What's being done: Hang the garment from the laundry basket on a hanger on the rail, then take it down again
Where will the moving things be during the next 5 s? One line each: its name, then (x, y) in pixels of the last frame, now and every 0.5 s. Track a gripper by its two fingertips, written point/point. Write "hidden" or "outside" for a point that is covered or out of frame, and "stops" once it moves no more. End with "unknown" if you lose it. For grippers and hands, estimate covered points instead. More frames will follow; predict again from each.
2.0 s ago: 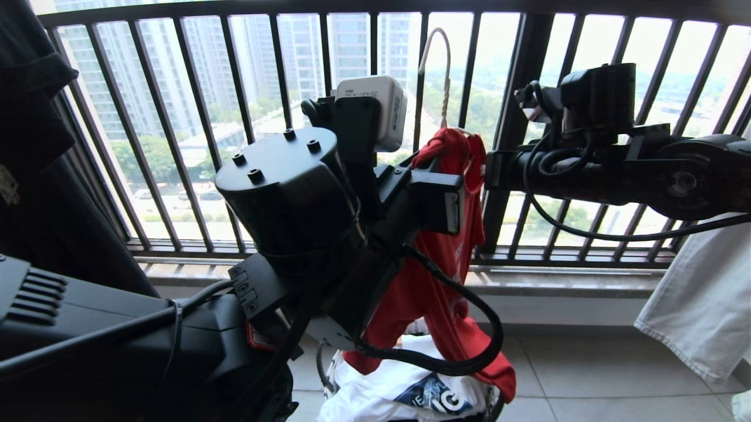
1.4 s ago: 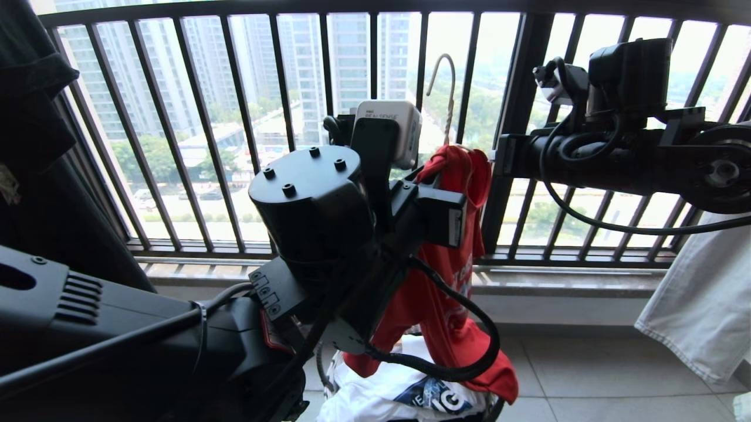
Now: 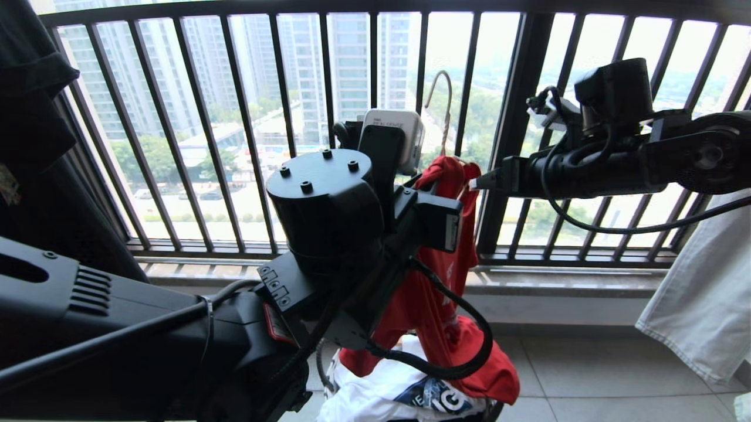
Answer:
red T-shirt: (429, 281) (429, 279) (428, 276) (427, 275) (429, 286) (435, 295) (439, 295) (441, 291) (441, 286) (439, 281) (437, 275)
white wire hanger: (438, 190) (436, 186) (435, 182) (435, 181) (435, 199) (432, 215) (429, 218) (429, 214) (429, 207) (428, 199) (428, 190)
robot's left gripper: (432, 171)/(438, 171) (431, 166)/(436, 166) (429, 161)/(435, 162) (429, 160)/(435, 161) (431, 183)/(436, 184) (429, 195)/(435, 197) (429, 199)/(434, 200) (431, 187)/(437, 188) (432, 188)/(437, 189) (432, 176)/(437, 176) (432, 168)/(437, 169)
robot's right gripper: (473, 187)/(509, 190) (463, 181)/(506, 186) (469, 177)/(492, 180) (475, 168)/(476, 168) (480, 161)/(481, 162) (485, 156)/(486, 156) (476, 158)/(477, 159) (464, 158)/(465, 158) (466, 163)/(467, 163) (465, 166)/(466, 166) (451, 165)/(477, 165)

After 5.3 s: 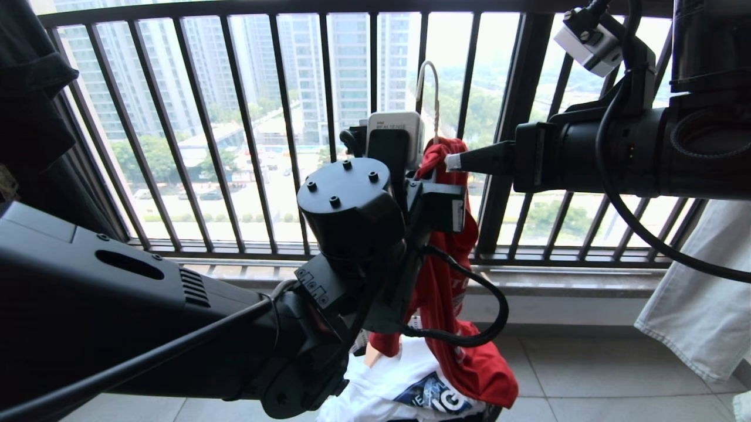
red T-shirt: (437, 272) (424, 263) (407, 283) (388, 317) (386, 332) (381, 330) (376, 323) (352, 316) (339, 316) stops
white wire hanger: (427, 185) (422, 169) (407, 198) (388, 250) (384, 281) (378, 279) (371, 267) (356, 250) (321, 330) (307, 360) (301, 363)
robot's left gripper: (430, 158)/(436, 158) (424, 141)/(430, 141) (409, 159)/(415, 159) (400, 212)/(406, 212) (398, 245)/(403, 247) (391, 242)/(395, 244) (381, 232)/(385, 234) (374, 217)/(377, 219) (365, 191)/(368, 192) (355, 177)/(358, 177) (352, 174)/(355, 174)
robot's right gripper: (452, 165)/(490, 164) (524, 174)/(548, 172) (592, 170)/(593, 169) (621, 181)/(622, 180) (626, 226)/(629, 218) (587, 279)/(586, 226) (514, 299)/(510, 217) (463, 323)/(460, 228) (446, 283)/(446, 260) (447, 276)/(447, 273) (448, 277)/(448, 274)

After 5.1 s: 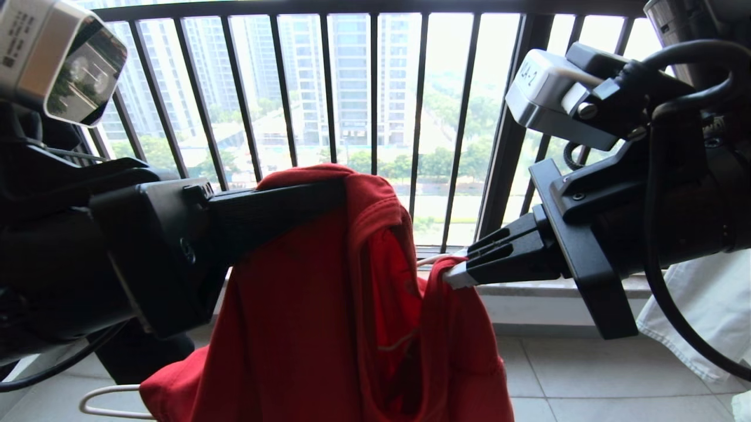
red T-shirt: (334, 316) (347, 302) (370, 265) (380, 250) (370, 262) (359, 262) (350, 265) (350, 265) (348, 263) stops
white wire hanger: (299, 363) (304, 346) (332, 282) (356, 250) (349, 257) (345, 266) (343, 280) stops
robot's left gripper: (351, 177)/(354, 177) (340, 160)/(343, 160) (349, 102)/(352, 101) (369, 95)/(372, 94) (356, 113)/(359, 112) (349, 109)/(352, 108) (349, 109)/(351, 108) (348, 108)/(351, 107) (348, 106)/(350, 106) (346, 104)/(349, 103) (345, 101)/(347, 100)
robot's right gripper: (448, 277)/(448, 274) (453, 265)/(453, 262) (468, 196)/(468, 194) (473, 184)/(474, 183) (451, 206)/(451, 204) (441, 227)/(446, 216) (441, 249)/(454, 215) (445, 253)/(461, 220) (456, 241)/(457, 240) (453, 250)/(457, 246) (450, 258)/(473, 237)

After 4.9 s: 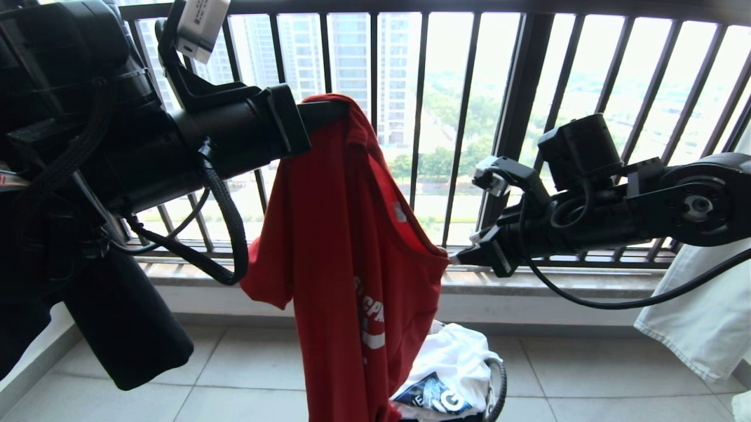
red T-shirt: (345, 260) (342, 259) (340, 257) (337, 256) (335, 255) (331, 254) (328, 253) stops
white wire hanger: (341, 281) (339, 280) (336, 279) (334, 278) (331, 278) (328, 279) stops
robot's left gripper: (345, 101)/(347, 100) (343, 99)/(346, 98) (343, 99)/(345, 98) (339, 96)/(342, 95) (338, 94)/(341, 93) (338, 93)/(340, 91) (336, 91)/(338, 90) stops
robot's right gripper: (452, 260)/(471, 241) (433, 249)/(467, 224) (429, 256)/(468, 227) (428, 240)/(472, 213) (428, 239)/(473, 212) (425, 245)/(469, 218) (415, 247)/(460, 219) (406, 248)/(451, 220) (406, 238)/(453, 211) (411, 227)/(459, 202) (416, 230)/(465, 206)

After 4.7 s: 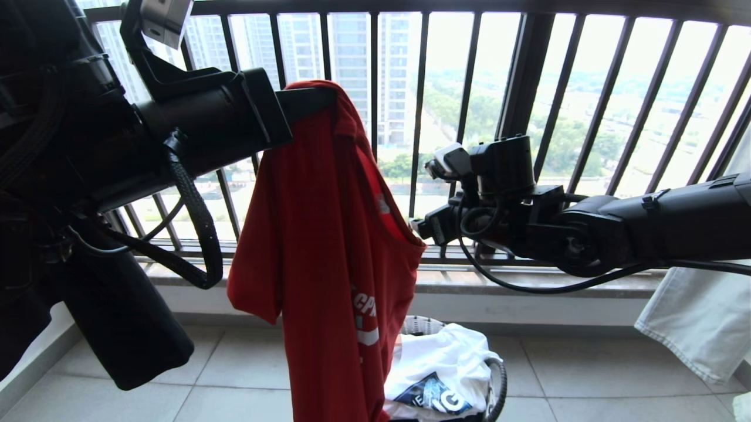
red T-shirt: (325, 252) (326, 251) (327, 250) (324, 247) (316, 241) (307, 234) (298, 229) (288, 225) (282, 221) (276, 218) (275, 216)
white wire hanger: (324, 281) (325, 280) (326, 280) (324, 278) (316, 276) (307, 274) (299, 271) (289, 267) (282, 266) (274, 265) (273, 263)
robot's left gripper: (332, 89)/(334, 87) (332, 88)/(334, 87) (331, 87)/(333, 86) (328, 82)/(330, 81) (309, 68)/(311, 66) (296, 54)/(298, 52) (280, 44)/(282, 42) (269, 35)/(271, 33) (265, 33)/(267, 31) (256, 22)/(258, 19) (254, 19)/(256, 17)
robot's right gripper: (413, 223)/(461, 200) (422, 229)/(472, 206) (443, 228)/(490, 211) (445, 252)/(478, 234) (453, 301)/(468, 270) (434, 304)/(443, 272) (413, 308)/(421, 276) (384, 305)/(394, 275) (356, 292)/(370, 267) (345, 307)/(359, 278) (335, 295)/(345, 275)

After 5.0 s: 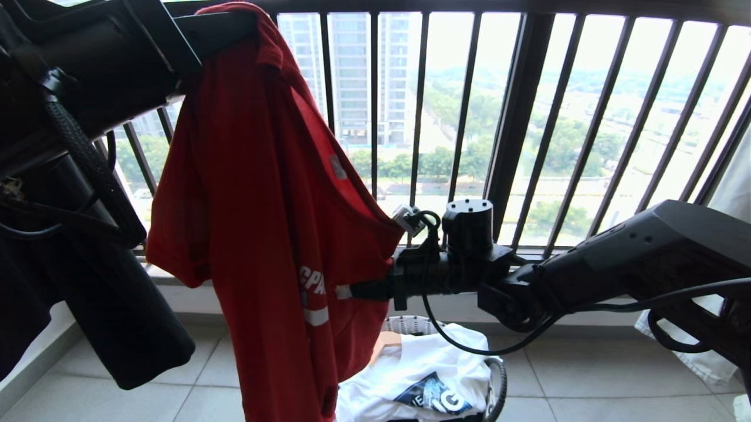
red T-shirt: (275, 216) (294, 220) (298, 218) (320, 233) (332, 248) (349, 263) (372, 278) (376, 281) (368, 281) (370, 287) (387, 307)
white wire hanger: (273, 263) (296, 260) (307, 256) (332, 255) (342, 263) (360, 253) (385, 252) (394, 247) (390, 246) (392, 248) (399, 297)
robot's left gripper: (254, 19)/(256, 17) (254, 20)/(256, 18) (257, 24)/(259, 22) (279, 48)/(281, 45) (320, 78)/(322, 77) (360, 105)/(363, 105) (379, 147)/(383, 148) (362, 154)/(366, 155) (337, 138)/(341, 139) (335, 173)/(339, 175) (318, 180)/(357, 199)
robot's right gripper: (335, 295)/(345, 275) (340, 277)/(340, 276) (351, 261)/(352, 260) (371, 255)/(372, 255) (384, 273)/(385, 271) (392, 264)/(393, 262) (398, 249)/(398, 247) (405, 237)/(406, 235) (407, 235)/(408, 233) (411, 231)/(412, 229) (415, 227)/(415, 226)

